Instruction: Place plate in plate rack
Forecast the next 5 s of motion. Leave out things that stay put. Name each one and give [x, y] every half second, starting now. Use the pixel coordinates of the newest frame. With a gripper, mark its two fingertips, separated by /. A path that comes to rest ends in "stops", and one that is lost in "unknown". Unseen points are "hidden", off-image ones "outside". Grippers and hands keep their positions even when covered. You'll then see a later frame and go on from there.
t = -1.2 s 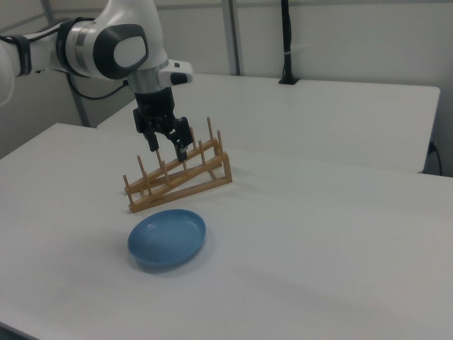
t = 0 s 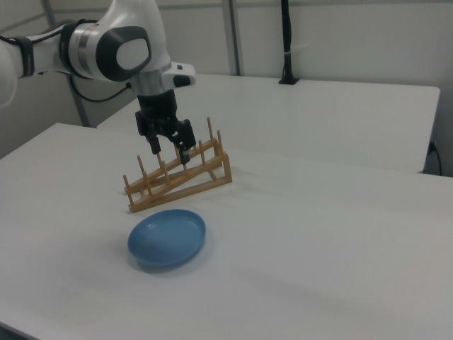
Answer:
blue plate: [167, 238] [167, 238] [167, 238] [167, 238] [166, 238] [165, 235] [178, 221] [190, 207] [198, 160] [198, 115] [187, 98]
gripper: [186, 162]/[159, 153] [202, 186]/[172, 173] [212, 218]/[182, 206] [218, 239]/[191, 229] [216, 247]/[198, 241] [204, 244]/[196, 241] [202, 241]/[199, 240] [219, 218]/[217, 218] [239, 143]/[238, 143] [220, 88]/[218, 89] [201, 72]/[200, 73]

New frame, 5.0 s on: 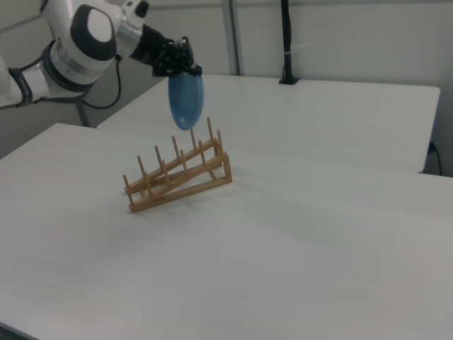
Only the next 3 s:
blue plate: [186, 97] [174, 108] [165, 118] [159, 127] [162, 135] [165, 143] [166, 149]
gripper: [200, 71]/[199, 73] [181, 77]/[180, 78] [178, 101]/[177, 103] [164, 105]/[163, 107] [168, 105]/[163, 113] [167, 107]/[153, 117] [153, 148]/[136, 137]

